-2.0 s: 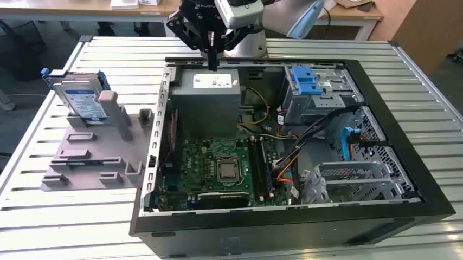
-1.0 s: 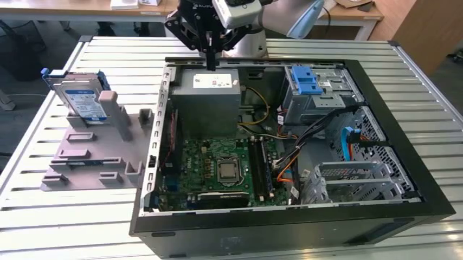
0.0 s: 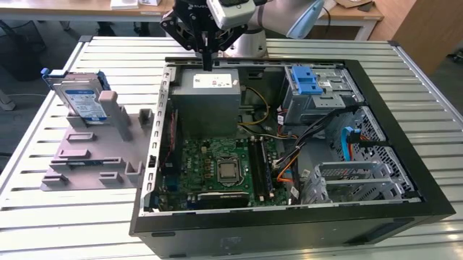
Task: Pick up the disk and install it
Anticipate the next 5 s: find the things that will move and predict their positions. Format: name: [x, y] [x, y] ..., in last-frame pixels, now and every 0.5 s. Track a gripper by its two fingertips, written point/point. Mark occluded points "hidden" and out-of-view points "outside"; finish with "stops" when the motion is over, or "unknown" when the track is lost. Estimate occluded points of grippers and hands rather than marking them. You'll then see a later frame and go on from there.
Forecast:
gripper: [209, 69]/[208, 69] [208, 70]/[208, 70] [207, 70]/[206, 70] [205, 70]/[204, 70] [204, 70]/[204, 70] [203, 70]/[203, 70] [202, 69]/[202, 69] [200, 69]/[200, 69] [197, 68]/[197, 68] [194, 68]/[194, 68] [192, 67]/[191, 67]

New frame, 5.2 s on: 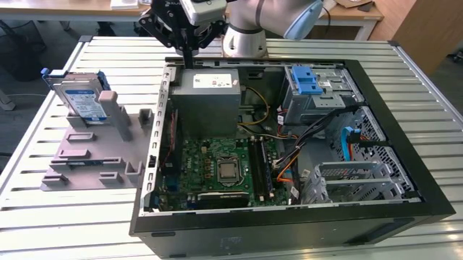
gripper: [191, 67]/[190, 67] [188, 66]/[187, 66] [185, 66]/[185, 66] [183, 66]/[182, 66] [180, 66]/[180, 66] [178, 65]/[177, 65] [175, 65]/[175, 65] [173, 65]/[173, 65] [170, 65]/[170, 65] [168, 65]/[168, 65] [166, 65]/[166, 65]

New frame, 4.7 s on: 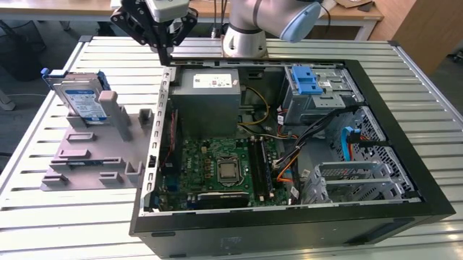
gripper: [167, 65]/[167, 65] [165, 65]/[165, 65] [162, 65]/[162, 64] [160, 64]/[160, 64] [158, 64]/[157, 64] [155, 64]/[155, 64] [153, 64]/[152, 64] [150, 63]/[150, 63] [148, 63]/[148, 63] [146, 63]/[146, 63] [144, 62]/[143, 62]

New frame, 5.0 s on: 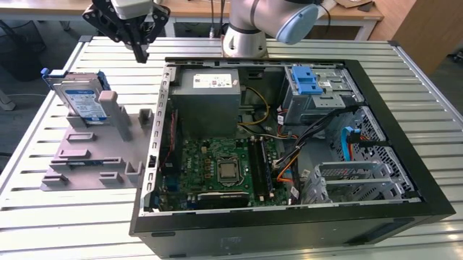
gripper: [144, 62]/[143, 62] [142, 62]/[141, 62] [139, 62]/[139, 61] [137, 61]/[136, 61] [134, 61]/[134, 61] [132, 60]/[132, 60] [130, 60]/[129, 60] [127, 59]/[127, 59] [124, 59]/[124, 59] [122, 58]/[122, 58] [119, 58]/[119, 58]

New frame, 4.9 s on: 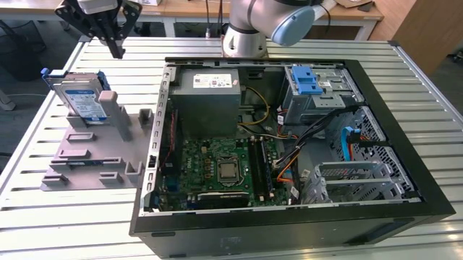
gripper: [120, 58]/[120, 58] [117, 58]/[117, 58] [115, 57]/[115, 57] [113, 57]/[112, 57] [110, 57]/[110, 57] [108, 56]/[107, 56] [105, 56]/[104, 56] [102, 56]/[101, 56] [99, 56]/[99, 56] [96, 56]/[96, 56] [93, 56]/[93, 56]

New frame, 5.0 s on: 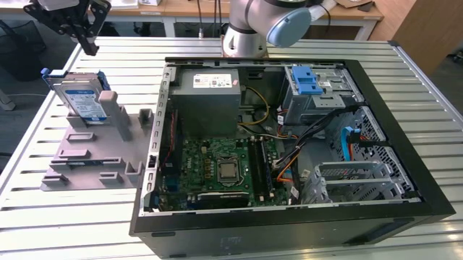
gripper: [93, 56]/[93, 56] [91, 56]/[90, 56] [88, 56]/[88, 56] [86, 56]/[86, 56] [84, 57]/[83, 57] [81, 57]/[81, 57] [79, 57]/[78, 57] [76, 57]/[75, 57] [72, 57]/[72, 57] [69, 57]/[69, 57] [66, 57]/[66, 57]

